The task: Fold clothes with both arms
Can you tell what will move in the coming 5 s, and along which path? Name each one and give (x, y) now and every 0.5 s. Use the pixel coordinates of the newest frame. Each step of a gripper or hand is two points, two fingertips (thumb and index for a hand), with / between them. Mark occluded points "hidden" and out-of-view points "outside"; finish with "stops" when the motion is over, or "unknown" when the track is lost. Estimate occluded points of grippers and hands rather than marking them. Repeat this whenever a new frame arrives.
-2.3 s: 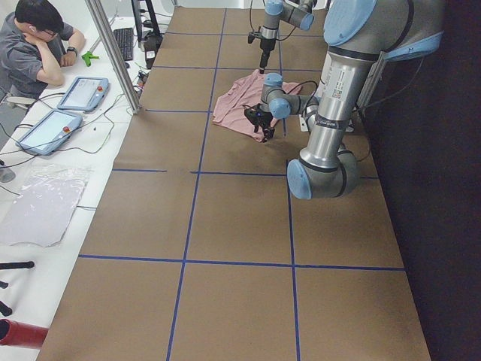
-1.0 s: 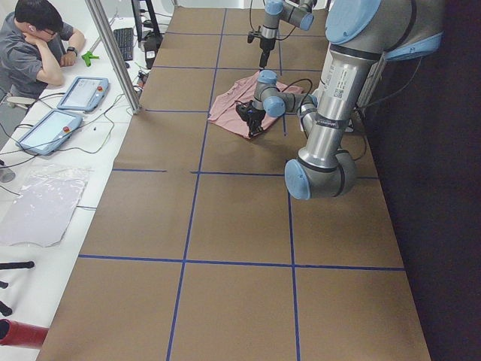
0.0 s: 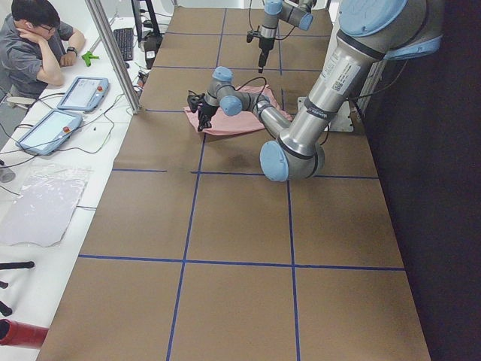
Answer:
pink shirt: (237, 111) (230, 112) (226, 113) stops
robot's left gripper: (200, 131)/(200, 131) (184, 127)/(184, 127) (177, 129)/(177, 126) (185, 130)/(183, 115) (216, 131)/(210, 117) (254, 134)/(243, 122) (276, 136)/(264, 126) (278, 136)/(267, 127) (276, 137)/(265, 128) (277, 137)/(267, 129) (275, 136)/(269, 131)

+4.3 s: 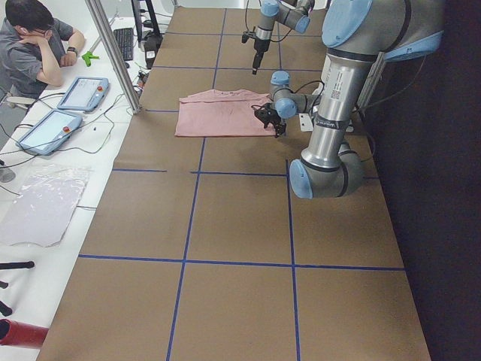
robot's left gripper: (277, 137)/(266, 129) (276, 136)/(268, 129) (272, 133)/(272, 132) (270, 127)/(270, 127) (269, 125)/(269, 124) (268, 124)/(267, 124) (267, 124)/(267, 124) (266, 124)/(266, 124) (265, 124)/(265, 124) (265, 124)/(265, 124) (272, 123)/(271, 122)
robot's right gripper: (253, 75)/(257, 68) (253, 75)/(257, 68) (253, 75)/(256, 68) (253, 77)/(257, 70) (256, 88)/(262, 81) (256, 98)/(263, 90) (259, 101)/(265, 92) (259, 101)/(265, 93) (262, 100)/(263, 97) (262, 99)/(263, 98) (262, 94)/(263, 93)

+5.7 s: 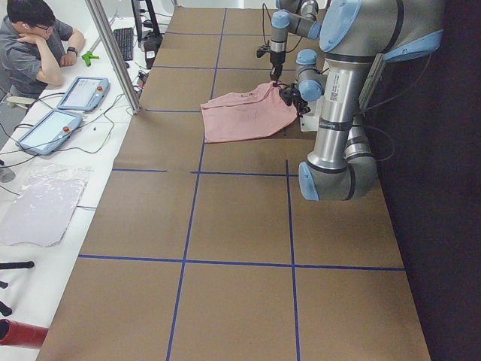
pink shirt: (250, 114) (249, 114) (245, 116) (241, 117) (238, 117) (228, 117) (220, 116) stops
robot's left gripper: (298, 117)/(298, 117) (294, 115)/(294, 115) (276, 118)/(276, 118) (274, 120)/(274, 120) (268, 117)/(268, 117) (234, 124)/(234, 123) (208, 135)/(203, 125) (205, 135)/(199, 120) (193, 137)/(191, 120) (169, 172)/(176, 154) (157, 220)/(175, 201)
robot's right gripper: (274, 87)/(274, 87) (281, 88)/(281, 88) (273, 88)/(273, 88) (263, 91)/(263, 91) (254, 89)/(254, 89) (223, 93)/(223, 93) (200, 100)/(201, 99) (188, 97)/(195, 92) (182, 78)/(187, 70) (203, 40)/(203, 31) (233, 13)/(230, 6)

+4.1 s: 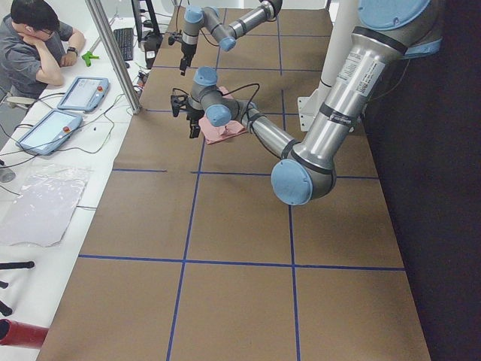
hand on the left: (24, 37)/(20, 34) (24, 37)/(20, 34) (23, 37)/(20, 34) (23, 37)/(19, 33) (23, 36)/(19, 33) (23, 36)/(19, 32) (24, 36)/(19, 32) (26, 36)/(24, 32) (29, 35)/(30, 32) (32, 35)/(36, 32) (32, 37)/(36, 34)
robot's left gripper: (190, 139)/(188, 122) (166, 180)/(175, 161) (158, 226)/(176, 206) (180, 262)/(197, 238) (191, 270)/(201, 243) (202, 266)/(208, 240) (205, 269)/(213, 243) (204, 268)/(213, 243) (200, 263)/(209, 238) (201, 261)/(208, 235) (204, 262)/(208, 235)
robot's right gripper: (183, 73)/(188, 65) (208, 35)/(207, 26) (236, 11)/(233, 4) (246, 7)/(244, 1) (248, 8)/(246, 3) (248, 8)/(246, 3) (246, 6)/(245, 1) (241, 2)/outside stops

